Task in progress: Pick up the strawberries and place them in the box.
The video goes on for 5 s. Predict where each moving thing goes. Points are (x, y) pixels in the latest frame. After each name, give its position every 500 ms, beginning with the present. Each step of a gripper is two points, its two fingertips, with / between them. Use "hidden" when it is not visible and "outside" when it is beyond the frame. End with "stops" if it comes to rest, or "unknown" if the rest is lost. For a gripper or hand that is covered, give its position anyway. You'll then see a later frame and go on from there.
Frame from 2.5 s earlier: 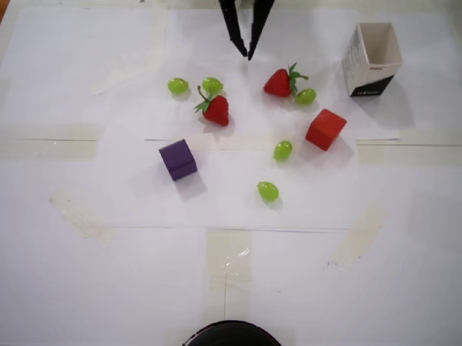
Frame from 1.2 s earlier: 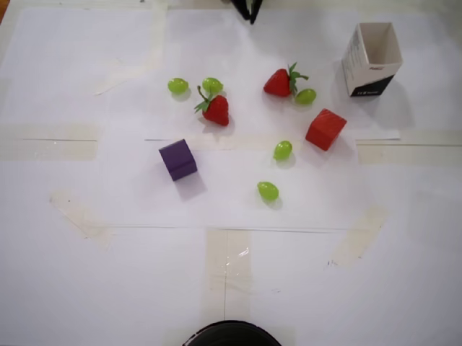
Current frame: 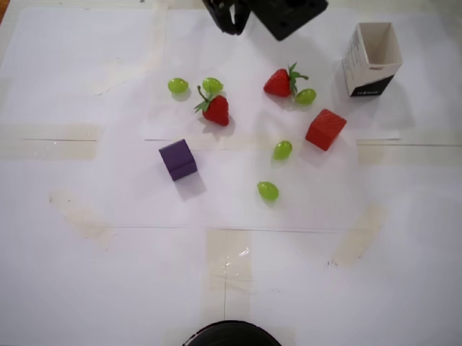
red strawberry: (214, 109) (214, 109) (214, 109) (214, 109) (214, 109) (214, 109) (215, 109) (222, 105) (237, 87) (252, 70) (278, 50)
black robot gripper: (232, 33)/(239, 34) (222, 66)/(237, 59) (213, 95)/(235, 81) (204, 109)/(230, 93) (197, 118)/(228, 101) (198, 117)/(231, 101) (199, 123)/(233, 107) (209, 121)/(237, 106) (224, 106)/(252, 90) (240, 92)/(266, 74) (266, 74)/(291, 54)

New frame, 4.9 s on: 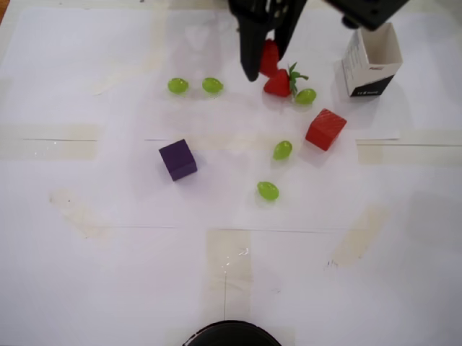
red strawberry: (264, 56) (332, 25) (376, 14) (385, 25) (384, 40) (385, 45) (384, 45) (381, 48) stops
black robot gripper: (252, 80)/(277, 61) (325, 48)/(344, 30) (368, 36)/(387, 17) (375, 44)/(398, 23) (369, 54)/(400, 33) (360, 56)/(398, 31) (356, 52)/(393, 26) (362, 51)/(399, 24) (346, 35)/(377, 15) (295, 46)/(323, 29) (266, 80)/(297, 60)

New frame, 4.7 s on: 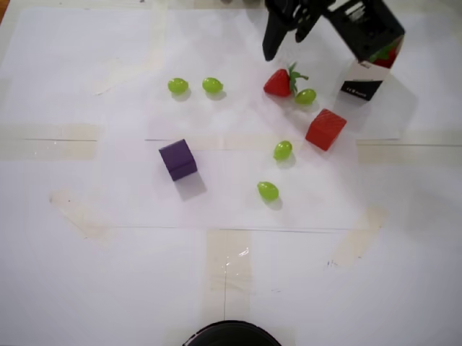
red strawberry: (282, 82) (282, 82) (282, 82) (282, 82) (283, 82) (285, 71) (286, 54) (326, 29) (358, 23) (384, 22) (385, 32)
black robot gripper: (269, 61)/(298, 42) (267, 90)/(298, 68) (271, 102)/(301, 80) (268, 99)/(298, 81) (269, 98)/(294, 84) (272, 89)/(295, 74) (274, 74)/(297, 56) (315, 51)/(335, 31) (347, 46)/(365, 26) (374, 45)/(390, 26) (375, 53)/(391, 34)

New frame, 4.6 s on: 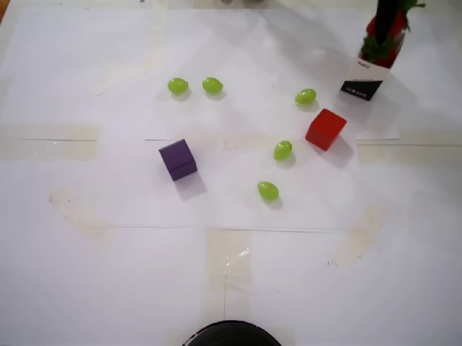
red strawberry: (390, 22) (384, 35) (382, 43) (385, 43) (389, 44) stops
black robot gripper: (380, 45)/(396, 26) (373, 56)/(389, 36) (373, 60)/(388, 40) (381, 55)/(395, 37) (389, 50)/(402, 33) (376, 45)/(388, 31) (334, 38)/(343, 32) (291, 32)/(298, 33) (265, 36)/(270, 40) (249, 45)/(255, 49) (246, 51)/(251, 55)

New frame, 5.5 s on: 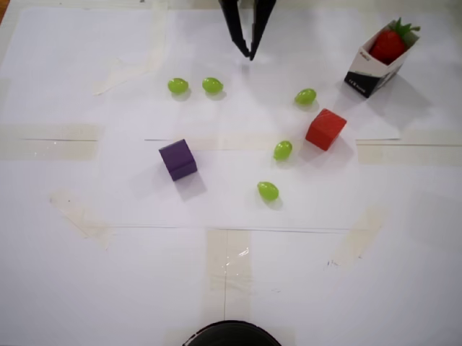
black robot gripper: (247, 56)/(251, 61) (249, 55)/(253, 59) (249, 55)/(253, 59) (247, 56)/(251, 60) (242, 55)/(246, 60) (254, 53)/(257, 57) (251, 48)/(255, 52) (249, 45)/(253, 48) stops

